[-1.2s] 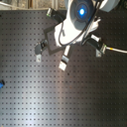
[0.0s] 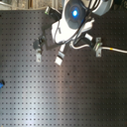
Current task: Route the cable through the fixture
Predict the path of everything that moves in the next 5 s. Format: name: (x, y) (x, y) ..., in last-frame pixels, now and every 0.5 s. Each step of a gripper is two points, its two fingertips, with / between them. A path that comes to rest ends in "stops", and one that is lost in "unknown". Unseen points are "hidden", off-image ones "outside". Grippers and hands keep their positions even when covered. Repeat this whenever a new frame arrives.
white cable with colored tape: (75, 47) (76, 46) (78, 46) (81, 46) (79, 46) (78, 45) (78, 44) (78, 43) (78, 42) stops
robot's right gripper: (71, 35)/(72, 34) (74, 32)/(75, 31) (78, 34)/(79, 33) (82, 31)/(83, 30) (79, 28)/(80, 28) (75, 26)/(76, 26) (72, 25)/(73, 24) (72, 24)/(73, 23) (69, 23)/(70, 22) (68, 24)/(68, 23) (66, 26)/(67, 25)

